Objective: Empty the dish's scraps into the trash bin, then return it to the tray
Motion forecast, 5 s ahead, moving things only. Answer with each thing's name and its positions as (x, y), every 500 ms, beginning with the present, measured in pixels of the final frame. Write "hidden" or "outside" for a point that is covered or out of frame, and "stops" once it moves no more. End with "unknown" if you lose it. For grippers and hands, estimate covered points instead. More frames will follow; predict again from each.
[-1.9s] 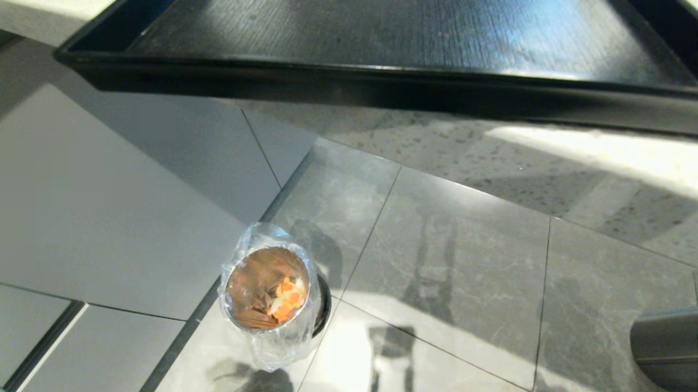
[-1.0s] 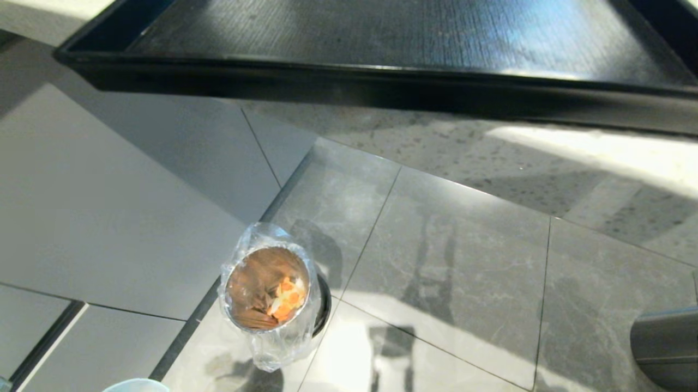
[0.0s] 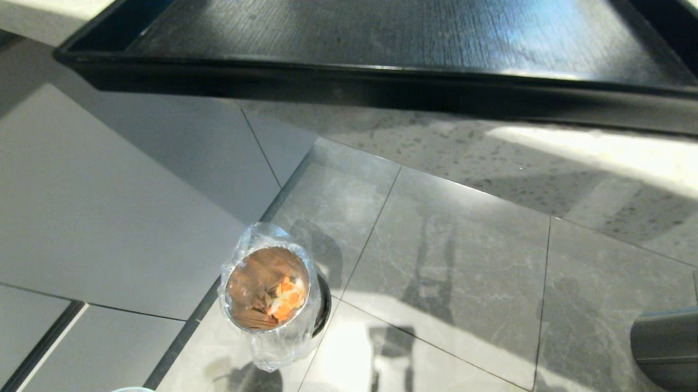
light blue bowl: (133, 391) (132, 391) (132, 391) (130, 391) (130, 391) (132, 388) (135, 359) (137, 319) (163, 276) (198, 249) (221, 232)
orange and yellow food scraps: hidden hidden hidden hidden hidden hidden (137, 360) (139, 318) (166, 273) (203, 245) (226, 225)
robot's left gripper: outside outside outside outside outside outside outside (70, 335) (112, 266) (165, 238) (195, 209)

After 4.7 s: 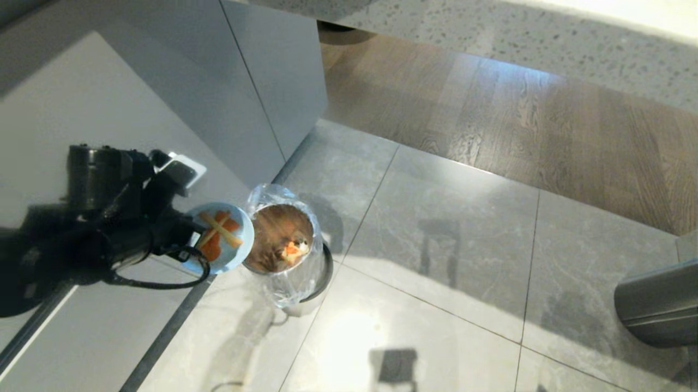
light blue bowl: (214, 238) (228, 226) (242, 216) (259, 207) (264, 198) (257, 196) (253, 192) (245, 178) (241, 164) (244, 164) (245, 161)
orange and yellow food scraps: (219, 234) (232, 218) (250, 209) (269, 210) (271, 208) (262, 198) (260, 195) (269, 203) (290, 251) stops
robot's left gripper: (181, 222) (206, 205) (226, 193) (247, 192) (254, 180) (245, 185) (248, 178) (245, 172) (248, 148) (253, 153) (257, 152)

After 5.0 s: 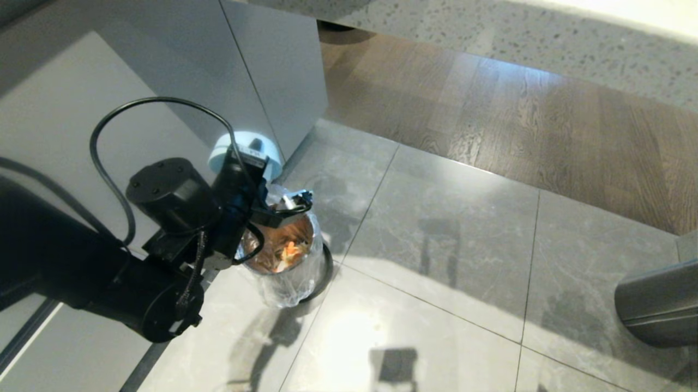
light blue bowl: (245, 161) (216, 178) (181, 227) (155, 289) (128, 344) (104, 373) (108, 384) (126, 389) (115, 388) (103, 387) (98, 387)
robot's left gripper: (257, 152) (225, 161) (175, 206) (111, 270) (73, 341) outside outside outside outside stops

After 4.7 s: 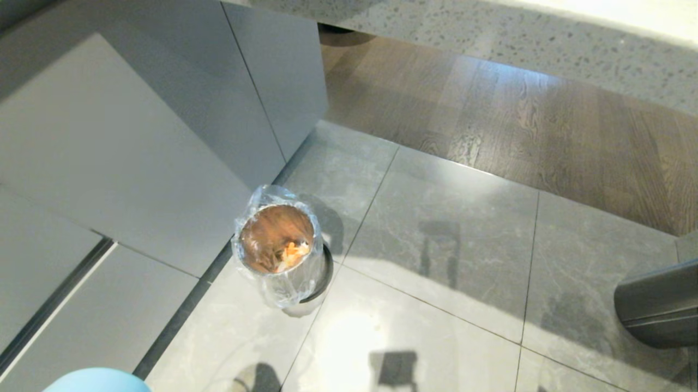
orange and yellow food scraps: (291, 252) (292, 257) (293, 262) (294, 270) (295, 286) (296, 298) (297, 304) stops

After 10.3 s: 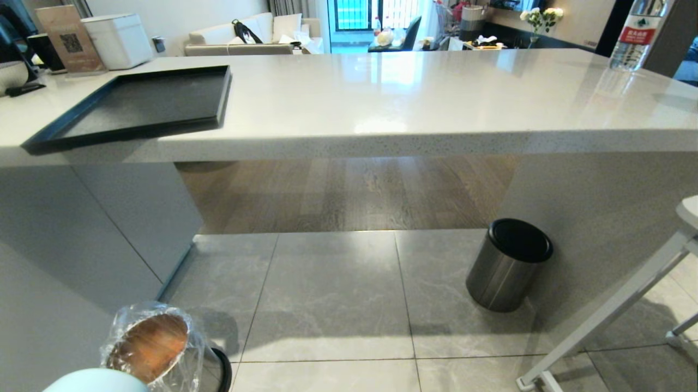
orange and yellow food scraps: hidden hidden hidden (220, 367) (217, 377) (215, 387) hidden hidden hidden hidden hidden

